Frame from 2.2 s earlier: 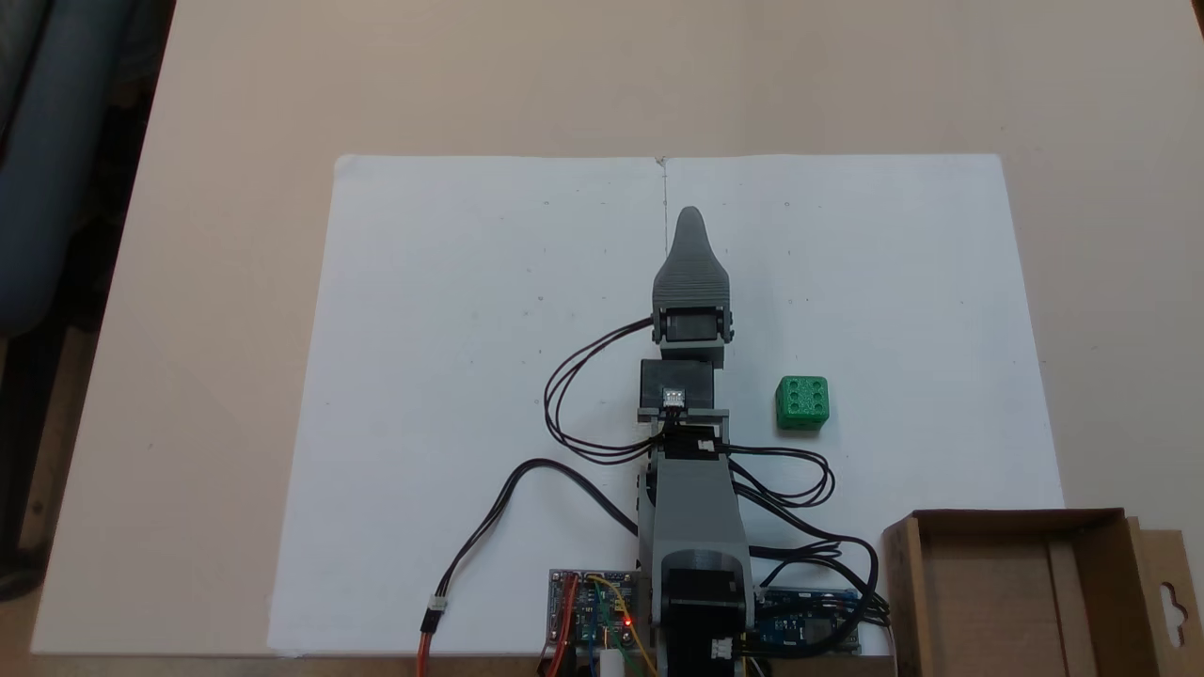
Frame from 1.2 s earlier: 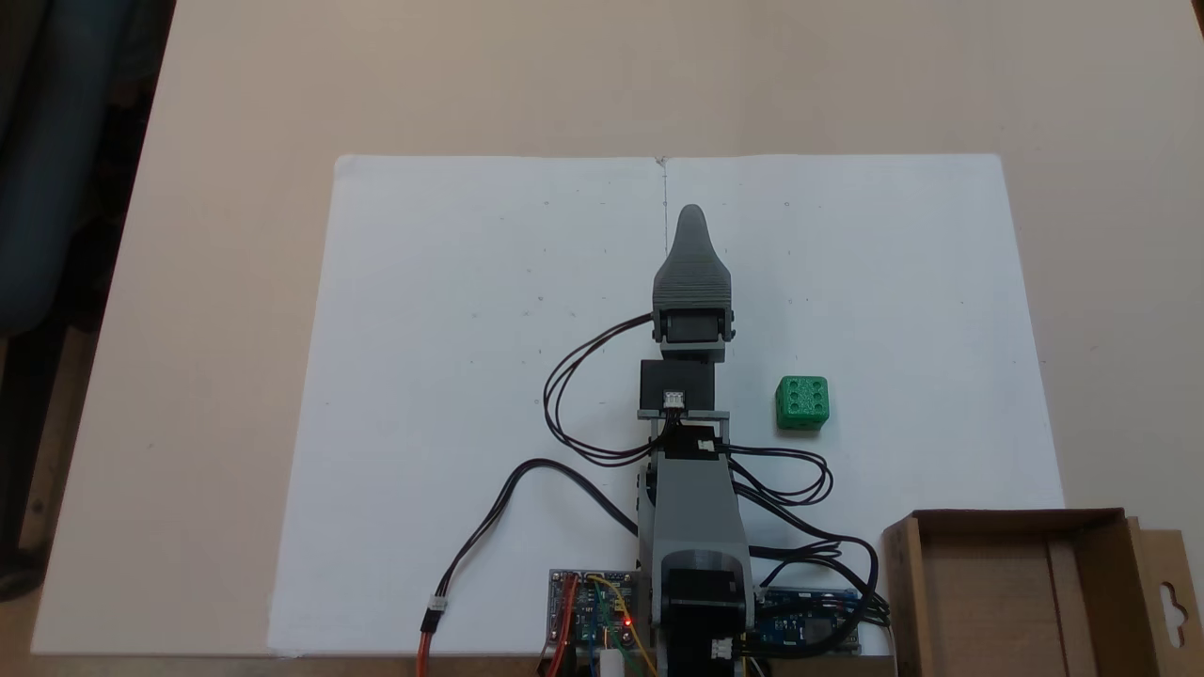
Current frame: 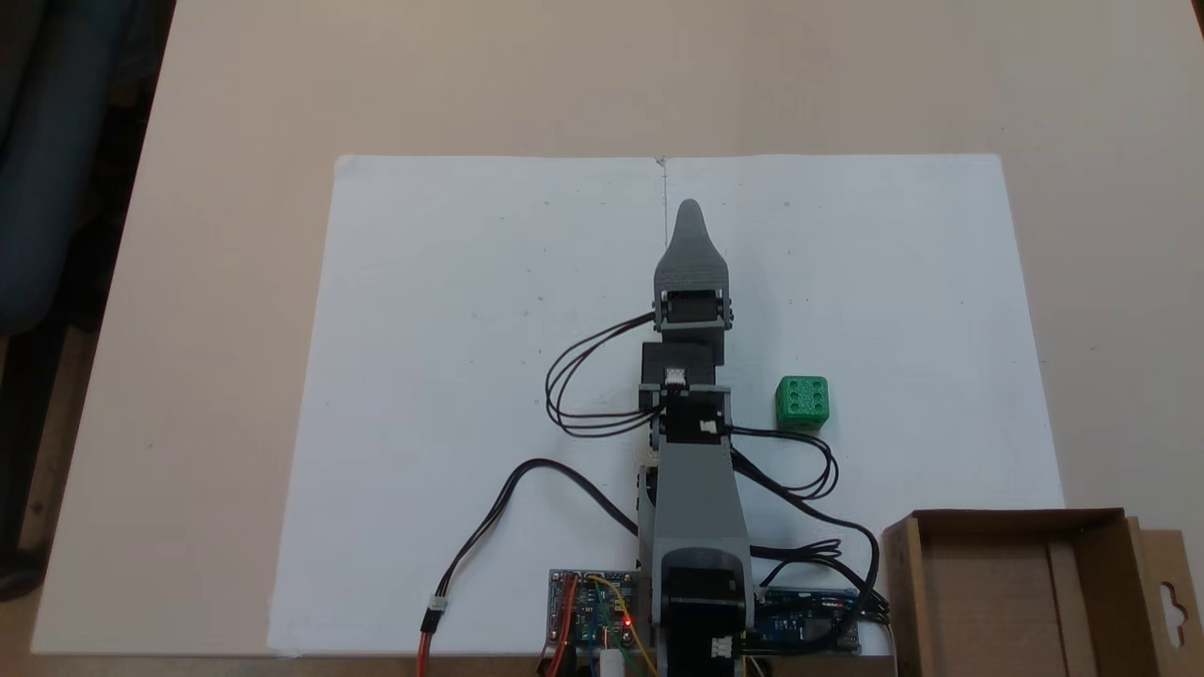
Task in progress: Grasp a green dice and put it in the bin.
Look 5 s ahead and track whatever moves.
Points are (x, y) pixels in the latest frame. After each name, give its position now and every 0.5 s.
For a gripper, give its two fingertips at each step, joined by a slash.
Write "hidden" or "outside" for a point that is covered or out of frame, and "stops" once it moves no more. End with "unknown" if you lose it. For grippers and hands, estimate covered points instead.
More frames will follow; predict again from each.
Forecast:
gripper: (688, 175)/(688, 210) (679, 163)/(681, 226) (656, 228)/(665, 300) (655, 219)/(664, 292) (680, 194)/(682, 268) (713, 232)/(712, 306) (770, 264)/(756, 334) (815, 277)/(801, 346) (824, 308)/(820, 377) (811, 301)/(814, 370) (799, 308)/(801, 378)

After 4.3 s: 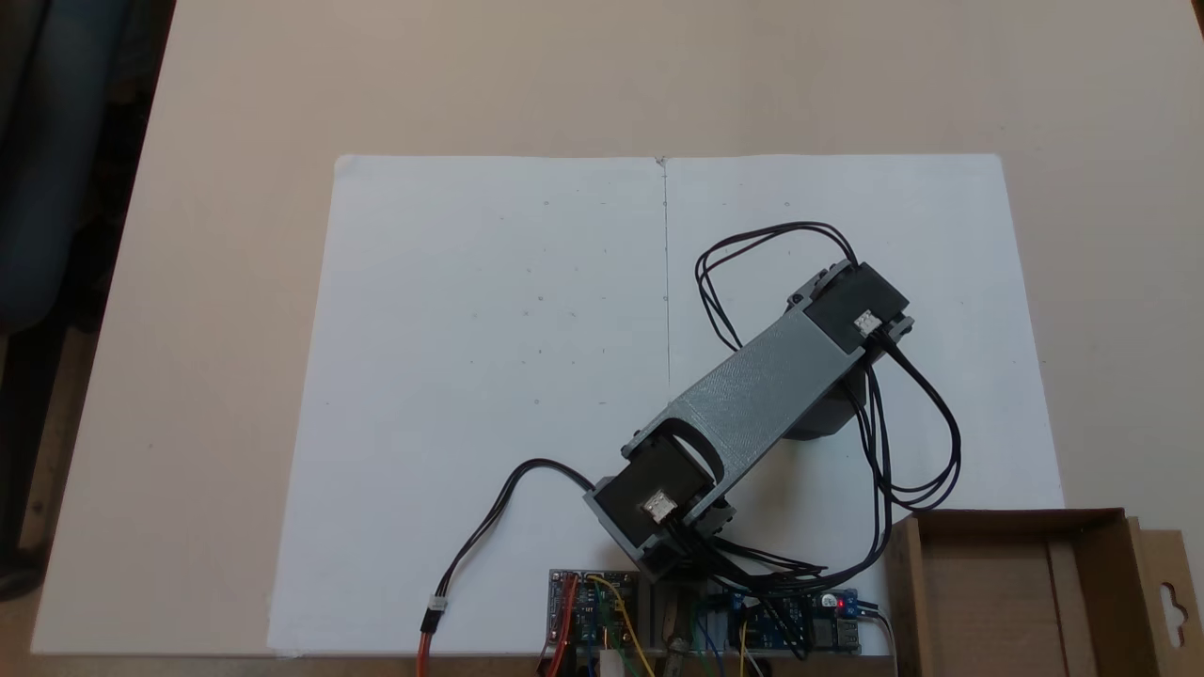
gripper: (818, 305)/(818, 374) (809, 297)/(813, 367) (789, 313)/(793, 383) (811, 298)/(813, 367) (824, 301)/(824, 369) (826, 313)/(824, 379) (827, 314)/(826, 379) (822, 323)/(820, 387) stops

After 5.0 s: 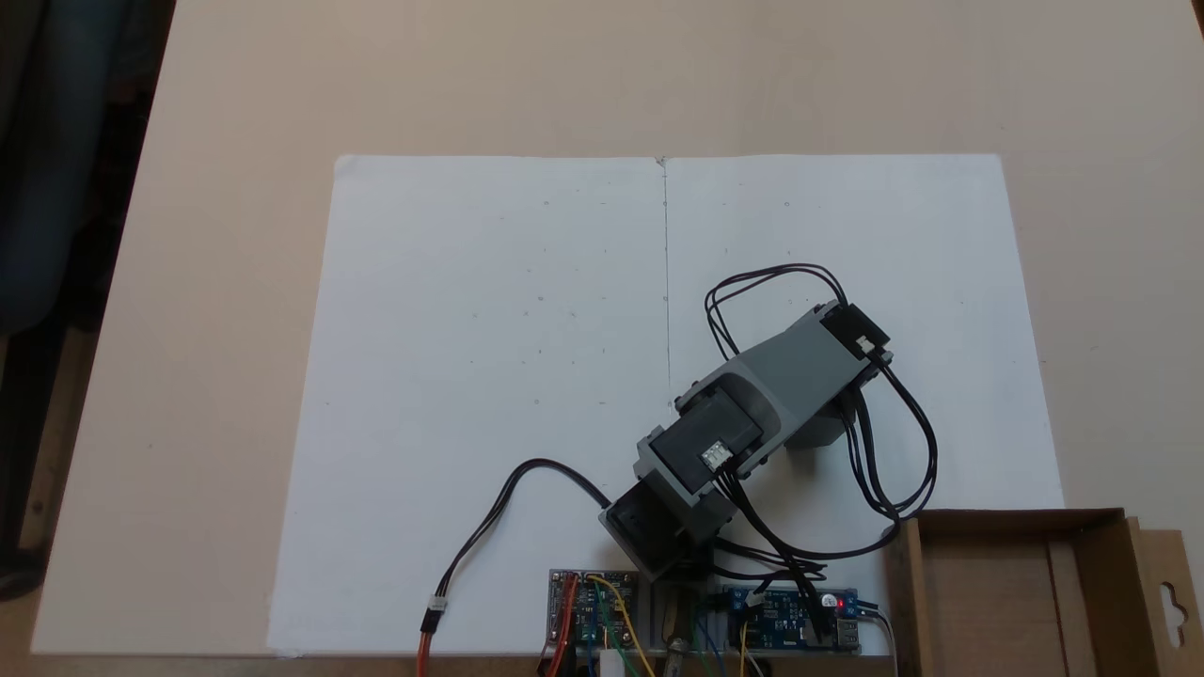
gripper: (824, 328)/(822, 387) (827, 327)/(825, 384) (829, 344)/(827, 386) (828, 348)/(827, 387) (832, 358)/(830, 389) (920, 235)/(914, 270) (1164, 333)/(1123, 358) outside/(1171, 578) (1159, 602)/(1104, 598) outside/(1157, 402) outside/(875, 57)

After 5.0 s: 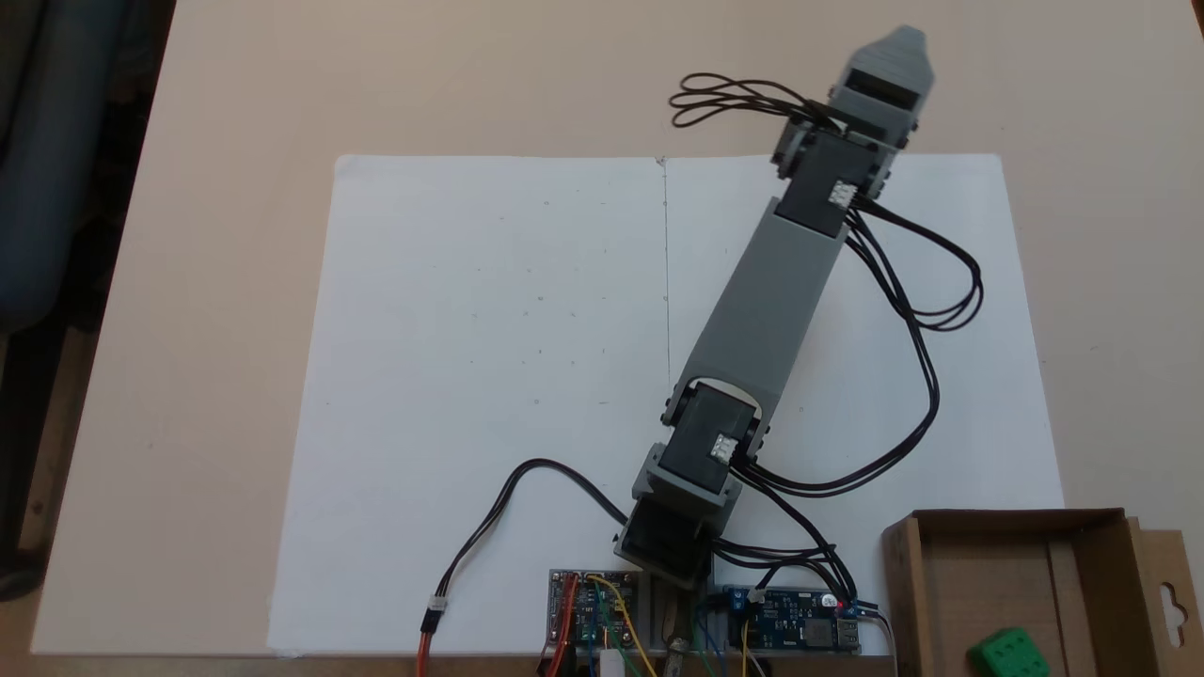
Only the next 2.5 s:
gripper: outside/(875, 57) (701, 73)/(694, 142) (703, 111)/(696, 168) (707, 146)/(699, 187) (706, 167)/(698, 187) (704, 220)/(696, 215)

